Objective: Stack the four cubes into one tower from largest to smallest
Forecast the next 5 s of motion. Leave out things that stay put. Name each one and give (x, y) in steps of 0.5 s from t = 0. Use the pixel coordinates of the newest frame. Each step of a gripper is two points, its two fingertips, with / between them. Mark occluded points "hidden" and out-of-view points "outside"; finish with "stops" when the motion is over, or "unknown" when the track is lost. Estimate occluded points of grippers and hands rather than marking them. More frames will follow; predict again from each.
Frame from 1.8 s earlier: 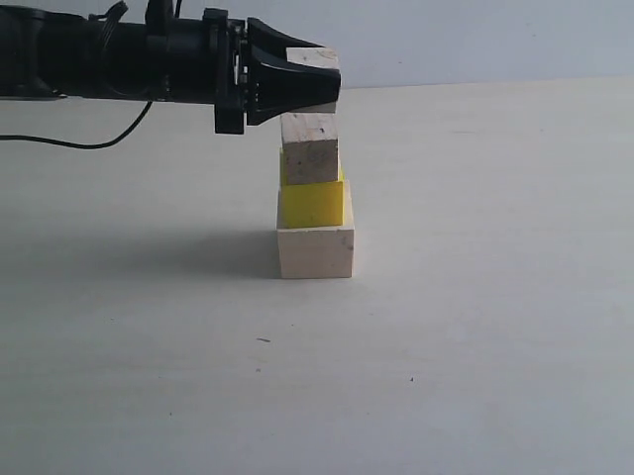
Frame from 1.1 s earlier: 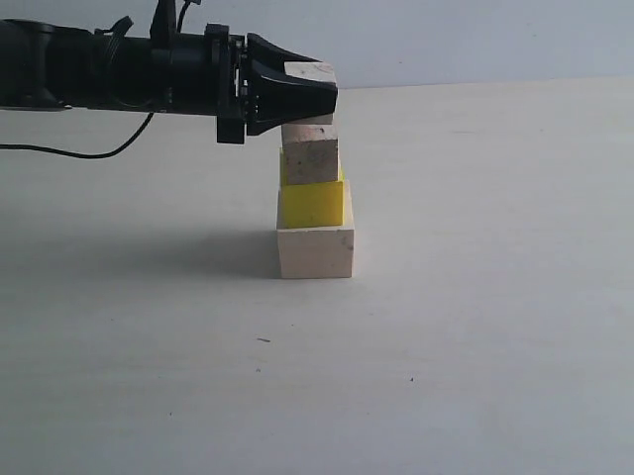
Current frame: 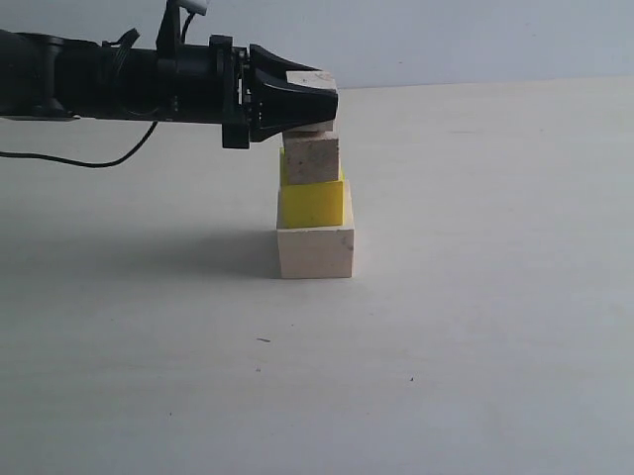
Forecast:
robot's left gripper: (332, 86)/(342, 107) (332, 87)/(341, 109) (332, 88)/(342, 114) (331, 89)/(342, 116) (325, 41)/(337, 70) (302, 5)/(302, 5) (275, 103)/(275, 103) (266, 113)/(267, 113) (271, 104)/(272, 104) (270, 102)/(270, 102) (279, 104)/(280, 104)
robot's right gripper: outside outside outside outside outside outside (469, 148)/(469, 147) (449, 149)/(449, 149) (400, 110)/(400, 110) (360, 128)/(360, 128) (345, 119)/(345, 119)

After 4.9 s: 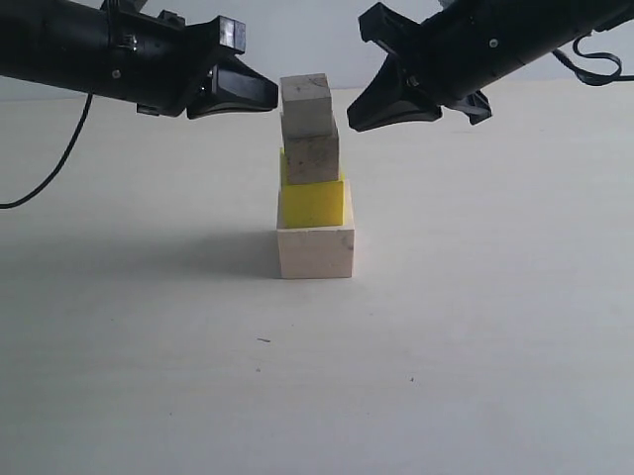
robot's left gripper: (278, 99)/(278, 99) (280, 107)/(280, 107) (280, 105)/(281, 104) (280, 102)/(281, 101) (280, 102)/(281, 101) (281, 102)/(281, 101) (286, 104)/(286, 103) (291, 107)/(291, 107) (276, 101)/(276, 101) stops
robot's right gripper: (349, 121)/(350, 121) (343, 120)/(343, 120) (342, 120)/(343, 120) (343, 119)/(343, 120) (343, 119)/(343, 119) (343, 119)/(343, 119) (343, 120)/(343, 120) (345, 122)/(345, 122) (337, 128)/(338, 128) (335, 122)/(335, 122) (334, 116)/(335, 116)

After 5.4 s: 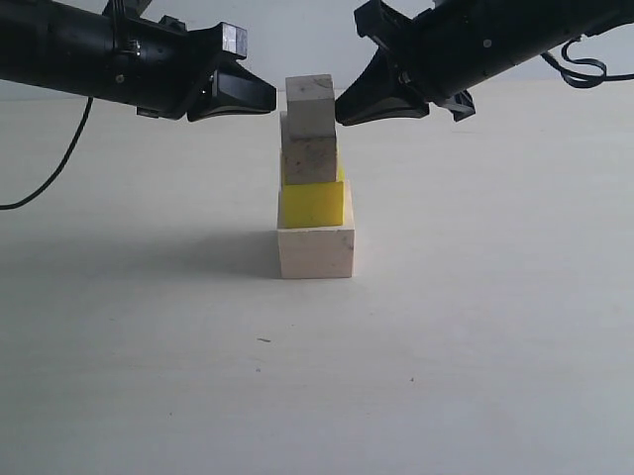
robot's left gripper: (276, 101)/(277, 101) (277, 102)/(277, 101) (278, 103)/(278, 102) (278, 103)/(279, 103) (278, 103)/(279, 103) (278, 103)/(279, 103) (241, 63)/(242, 63) (56, 22)/(56, 22) outside outside outside
robot's right gripper: (334, 116)/(335, 116) (333, 118)/(333, 118) (334, 111)/(334, 111) (333, 105)/(334, 106) (332, 102)/(332, 103) (331, 102)/(331, 102) (372, 69)/(372, 69) outside outside outside outside

